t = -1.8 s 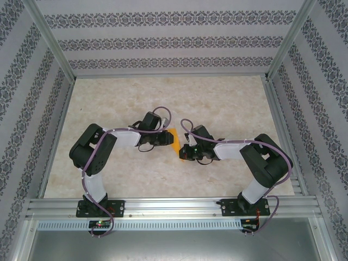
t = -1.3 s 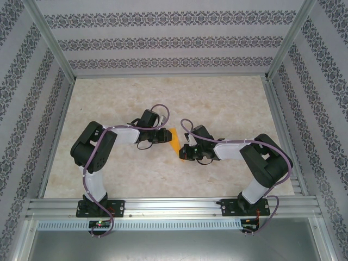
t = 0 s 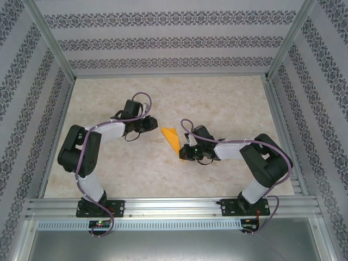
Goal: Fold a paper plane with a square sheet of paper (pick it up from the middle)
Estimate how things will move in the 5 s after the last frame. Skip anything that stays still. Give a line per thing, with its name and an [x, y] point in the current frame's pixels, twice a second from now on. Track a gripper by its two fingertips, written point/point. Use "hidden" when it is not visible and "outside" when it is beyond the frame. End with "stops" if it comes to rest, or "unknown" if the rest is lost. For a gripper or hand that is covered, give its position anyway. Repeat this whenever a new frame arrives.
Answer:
robot's left gripper: [154, 127]/[157, 125] [175, 146]/[177, 145] [175, 147]/[176, 146] [166, 135]/[167, 135] [158, 127]/[159, 127] [168, 133]/[169, 133] [171, 139]/[173, 139] [171, 139]/[173, 139] [171, 139]/[173, 139] [171, 139]/[173, 139] [172, 137]/[174, 137]
robot's right gripper: [179, 157]/[179, 157] [179, 157]/[179, 157] [180, 157]/[180, 157] [180, 157]/[180, 157] [180, 157]/[180, 157] [181, 158]/[181, 158] [182, 159]/[182, 159] [175, 150]/[175, 150] [177, 154]/[177, 154] [182, 162]/[182, 162] [189, 164]/[191, 164]

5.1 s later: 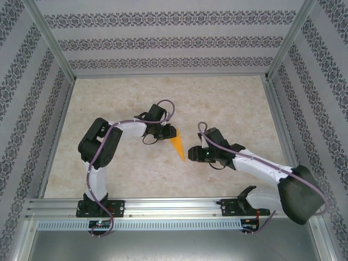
robot's left gripper: [171, 137]/[175, 136] [167, 138]/[179, 138] [169, 138]/[182, 139] [171, 137]/[179, 138] [169, 139]/[180, 140] [170, 138]/[181, 140] [170, 138]/[177, 139] [168, 138]/[177, 140] [166, 137]/[177, 139] [168, 138]/[174, 139] [166, 141]/[173, 142]
robot's right gripper: [189, 156]/[195, 156] [198, 137]/[214, 142] [210, 138]/[226, 146] stops

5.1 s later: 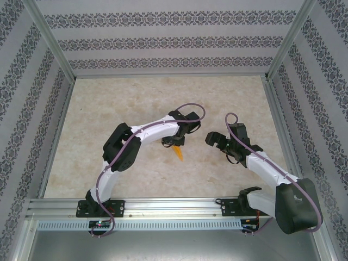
orange folded paper plane: [175, 141] [175, 141] [183, 137] [182, 139] [181, 140] [180, 141] [179, 142] [179, 142] [179, 142] [180, 142] [185, 131]
robot's left gripper: [165, 142]/[172, 142] [168, 140]/[169, 140] [178, 131]/[178, 131] [176, 138]/[176, 138] [172, 140]/[172, 140] [172, 140]/[172, 140] [171, 141]/[171, 141] [168, 143]/[170, 142] [164, 141]/[167, 139] [146, 143]/[156, 137] [135, 146]/[151, 138]
robot's right gripper: [208, 138]/[223, 146] [208, 138]/[222, 146] [205, 135]/[219, 140] [192, 141]/[199, 143] [177, 135]/[183, 136] [176, 138]/[182, 140] [178, 140]/[184, 141] [177, 141]/[184, 142] [177, 140]/[181, 141] [177, 141]/[181, 141] [182, 128]/[183, 128]

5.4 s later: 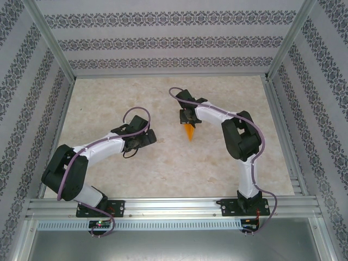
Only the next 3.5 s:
robot's left gripper: [133, 145]/[151, 138] [133, 145]/[151, 138] [134, 143]/[151, 136] [115, 123]/[134, 116] [86, 133]/[106, 126] [95, 124]/[114, 122] [102, 122]/[121, 122] [104, 118]/[123, 119]
robot's right gripper: [188, 120]/[189, 120] [187, 121]/[191, 121] [185, 120]/[193, 120] [201, 93]/[220, 97] [241, 118]/[260, 125] [236, 115]/[255, 120] [233, 113]/[252, 116] [234, 113]/[253, 116]

